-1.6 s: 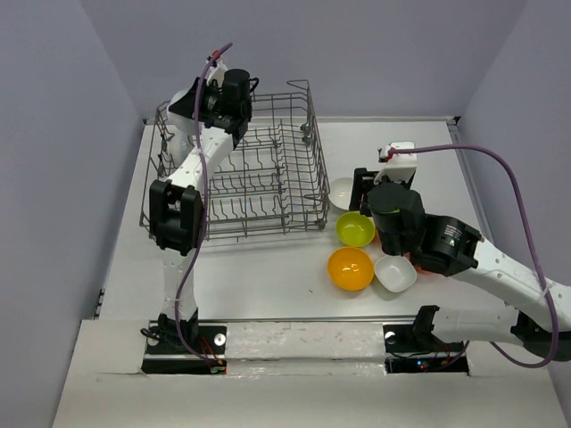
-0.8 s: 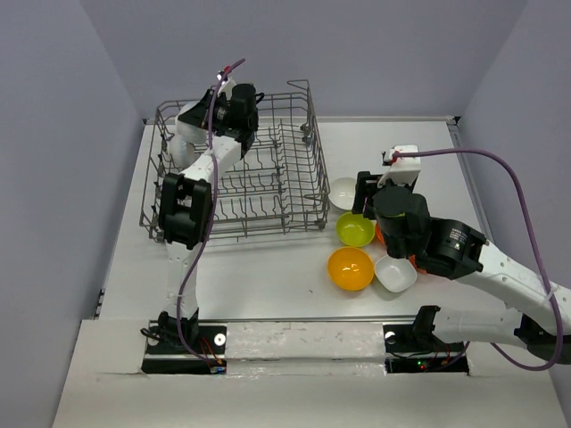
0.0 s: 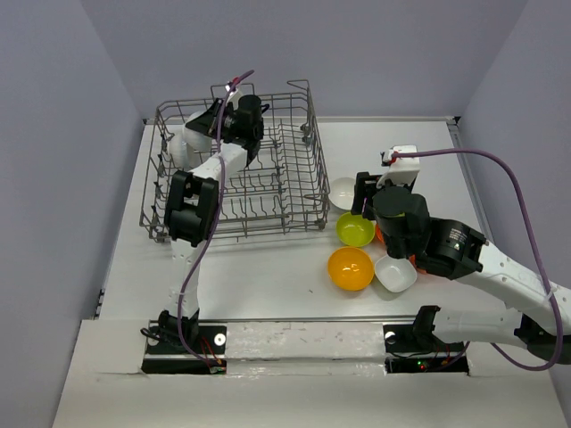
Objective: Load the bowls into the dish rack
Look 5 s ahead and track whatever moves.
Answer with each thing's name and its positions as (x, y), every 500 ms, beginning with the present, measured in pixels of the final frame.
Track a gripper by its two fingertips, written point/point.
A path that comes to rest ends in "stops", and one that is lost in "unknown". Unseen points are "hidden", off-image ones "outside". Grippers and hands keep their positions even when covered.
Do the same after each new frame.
round white bowl: (197, 132) (199, 134) (201, 136) (201, 137) (201, 136) (200, 135) (199, 134) (200, 135) (202, 136) (202, 138) (204, 142)
robot's left gripper: (188, 125)/(189, 126) (190, 130)/(190, 130) (192, 131)/(192, 131) (193, 131)/(194, 131) (191, 129)/(191, 130) (192, 129)/(192, 129) (187, 126)/(188, 127) (191, 128)/(191, 129) (194, 129)/(195, 130) (195, 129)/(197, 131) (194, 127)/(201, 133)
robot's right gripper: (357, 183)/(382, 181) (358, 185)/(384, 183) (358, 185)/(384, 184) (358, 185)/(384, 184) (357, 186)/(383, 184) (355, 189)/(381, 186) (354, 191)/(380, 188) stops

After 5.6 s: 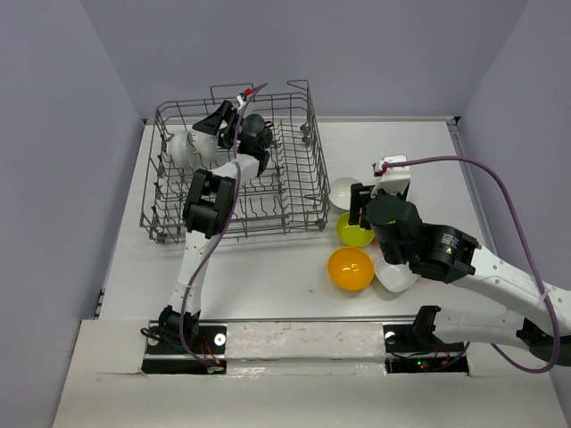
robot's left gripper: (193, 126)/(202, 137) (193, 128)/(203, 139) (194, 128)/(204, 140) (196, 128)/(206, 140) (201, 127)/(211, 139) (204, 128)/(214, 141) (205, 128)/(214, 142) (205, 129)/(215, 142) (209, 128)/(219, 141) (216, 127)/(227, 140) (233, 89)/(263, 98)
robot's right gripper: (353, 194)/(378, 191) (352, 195)/(378, 192) (353, 195)/(378, 192) (353, 195)/(379, 192) (354, 196)/(380, 193) (355, 196)/(380, 193) (354, 196)/(380, 193) (354, 197)/(380, 193) (354, 197)/(380, 193) (354, 197)/(380, 194) (364, 194)/(393, 192)

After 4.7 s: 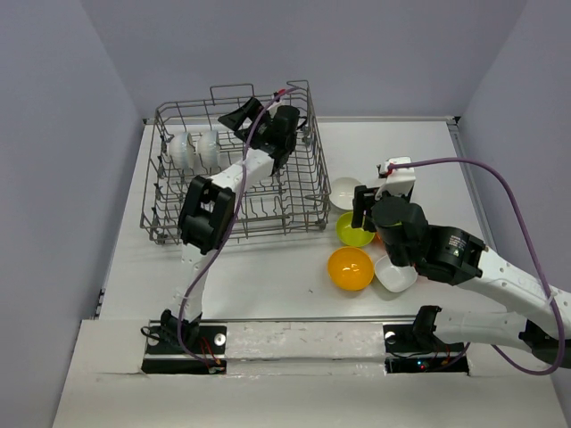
round white bowl: (390, 189) (390, 189) hidden hidden (390, 189) (390, 189) (391, 189) (398, 172) (407, 151) (356, 144) (308, 143)
robot's left gripper: (221, 119)/(235, 132) (216, 80)/(257, 82) (201, 152)/(241, 156) (196, 175)/(233, 179) (193, 179)/(230, 183) (194, 180)/(231, 183) (196, 180)/(233, 184) (197, 180)/(233, 183) (211, 167)/(247, 170) (237, 141)/(274, 143) (250, 139)/(286, 141)
robot's right gripper: (355, 197)/(380, 194) (376, 190)/(408, 190) (402, 184)/(435, 190) (405, 179)/(430, 186) (408, 191)/(427, 201) (404, 193)/(421, 203) (405, 197)/(417, 205) (412, 200)/(412, 200) (418, 182)/(418, 182) (370, 123)/(370, 123) (329, 145)/(329, 145)

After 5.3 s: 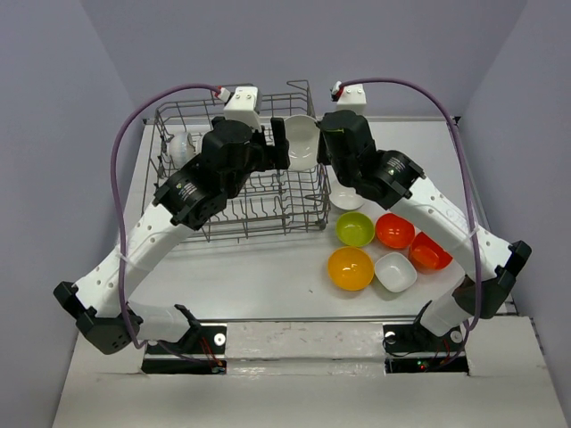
round white bowl: (301, 143) (298, 143) (296, 144) (293, 145) (293, 146) (292, 149) (279, 134) (247, 95) (223, 92) (224, 107) (225, 123)
robot's left gripper: (252, 141)/(287, 142) (264, 146)/(284, 147) (268, 148)/(281, 149) (271, 149)/(278, 149) (271, 149)/(284, 150) (272, 144)/(272, 144) (265, 150)/(266, 150) (211, 89)/(212, 89) (205, 105)/(206, 105) (211, 106)/(211, 106) (218, 120)/(218, 121)
robot's right gripper: (326, 137)/(326, 137) (323, 136)/(323, 136) (321, 137)/(321, 137) (321, 137)/(321, 137) (320, 137)/(320, 137) (318, 137)/(318, 137) (306, 132)/(331, 130) (352, 148)/(378, 149) (360, 189)/(385, 189) (364, 195)/(390, 195) (364, 201)/(389, 200)

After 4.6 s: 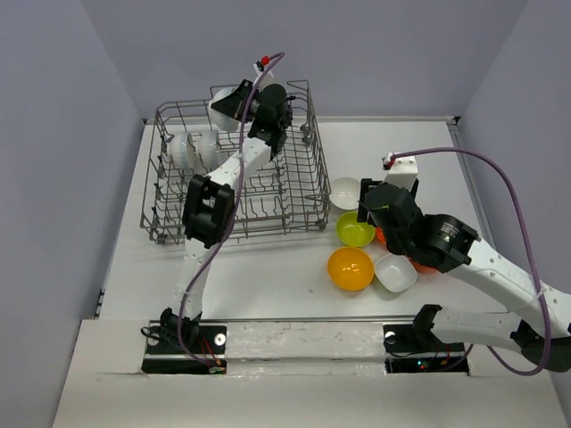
round white bowl: (224, 110) (226, 127) (224, 126) (226, 128) (226, 129) stops
robot's left gripper: (213, 106)/(213, 106) (217, 120)/(217, 121) (215, 120)/(215, 121) (216, 123)/(217, 124) (217, 123)/(218, 123) (220, 125)/(220, 125) (220, 124)/(220, 124) (218, 124)/(218, 124) (218, 124)/(219, 124) (221, 124)/(221, 124) (223, 125)/(224, 125)

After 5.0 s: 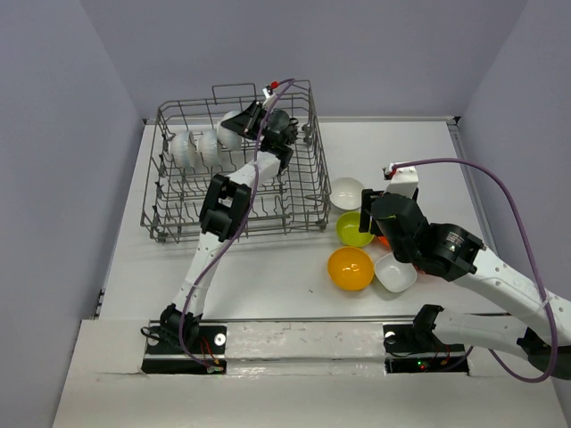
round white bowl: (230, 130) (232, 131) (237, 134) (239, 136) (239, 138) (238, 140) (238, 143) stops
robot's left gripper: (223, 125)/(224, 125) (226, 125)/(226, 126) (234, 127)/(236, 129) (237, 126)/(240, 129) (235, 125)/(240, 131) (232, 124)/(239, 132) (230, 125)/(239, 134) (228, 127)/(237, 138) stops

